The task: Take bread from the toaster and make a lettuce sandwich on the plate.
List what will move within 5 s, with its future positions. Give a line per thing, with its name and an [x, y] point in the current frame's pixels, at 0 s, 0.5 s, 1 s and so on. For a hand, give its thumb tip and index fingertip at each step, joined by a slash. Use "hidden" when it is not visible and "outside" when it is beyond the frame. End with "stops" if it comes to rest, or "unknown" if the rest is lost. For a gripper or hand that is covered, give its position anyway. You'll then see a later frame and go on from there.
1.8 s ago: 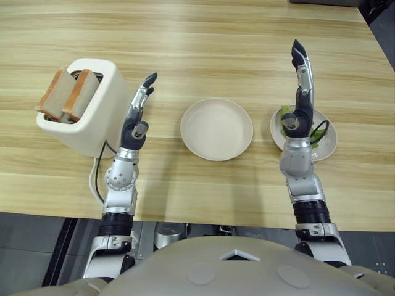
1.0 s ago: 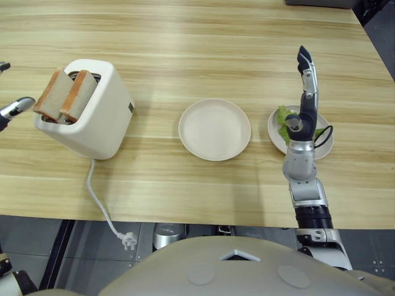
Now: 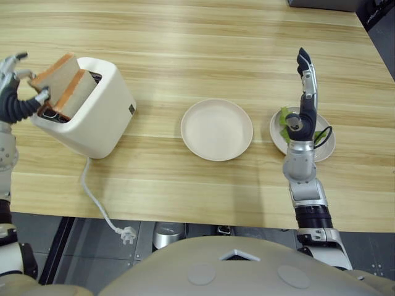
bread slice: [56, 81] [131, 97] [195, 115] [214, 136] [206, 133] [200, 131] [198, 130] stops
bread slice: [79, 97] [79, 97] [79, 97] [79, 97] [79, 97] [78, 97] [75, 97] [73, 97] [72, 97] [72, 97] [70, 92]
green lettuce leaf: [301, 129] [302, 129] [303, 129] [301, 127] [291, 116] [270, 112] [235, 117] [199, 123] [184, 126] [186, 122] [189, 120]
round beige plate: [217, 129] [218, 129] [219, 130] [219, 133] [209, 133] [202, 132] [201, 132] stops
left robot hand: [48, 91]/[33, 75] [124, 88]/[113, 76] [189, 93]/[182, 84] [202, 114]/[197, 105] [157, 96]/[154, 71] [121, 85]/[119, 47] [101, 84]/[97, 36] [81, 83]/[75, 26] [71, 90]/[43, 34] [76, 109]/[41, 70] [72, 102]/[51, 81]
right robot hand: [289, 119]/[301, 49] [288, 114]/[301, 62] [289, 114]/[304, 78] [295, 131]/[308, 104] [290, 120]/[296, 101] [273, 119]/[273, 102] [238, 133]/[234, 109] [202, 146]/[195, 116] [187, 151]/[179, 119] [192, 137]/[183, 97] [203, 122]/[196, 75]

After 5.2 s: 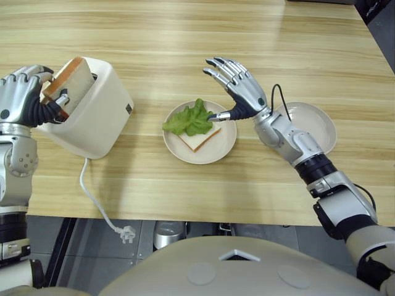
bread slice: [196, 130] [196, 130] [196, 130] [196, 130] [196, 130] [196, 130] [196, 130] [196, 130] [196, 130] [193, 120] [191, 103]
bread slice: [70, 88] [145, 84] [179, 90] [186, 102] [193, 115] [194, 117] [191, 117] [190, 118] [190, 120] [187, 112] [188, 97]
green lettuce leaf: [189, 120] [189, 120] [189, 120] [188, 121] [187, 121] [187, 121] [187, 121] [187, 121] [187, 121] [184, 113] [184, 98]
round beige plate: [199, 132] [200, 132] [201, 132] [201, 132] [201, 132] [201, 132] [199, 131] [199, 131] [199, 131] [195, 119] [194, 102]
left robot hand: [65, 91]/[52, 76] [132, 75]/[122, 63] [163, 78]/[155, 68] [172, 93]/[164, 85] [181, 108]/[173, 102] [182, 110]/[175, 104] [180, 110]/[171, 105] [183, 142]/[182, 131] [187, 173]/[193, 157] [187, 163]/[192, 149] [193, 145]/[192, 131]
right robot hand: [208, 118]/[203, 70] [219, 116]/[220, 69] [220, 125]/[220, 80] [215, 141]/[209, 98] [209, 157]/[198, 117] [207, 168]/[194, 134] [202, 166]/[191, 133] [206, 158]/[197, 135] [210, 149]/[202, 137] [204, 157]/[197, 145] [201, 148]/[196, 131]

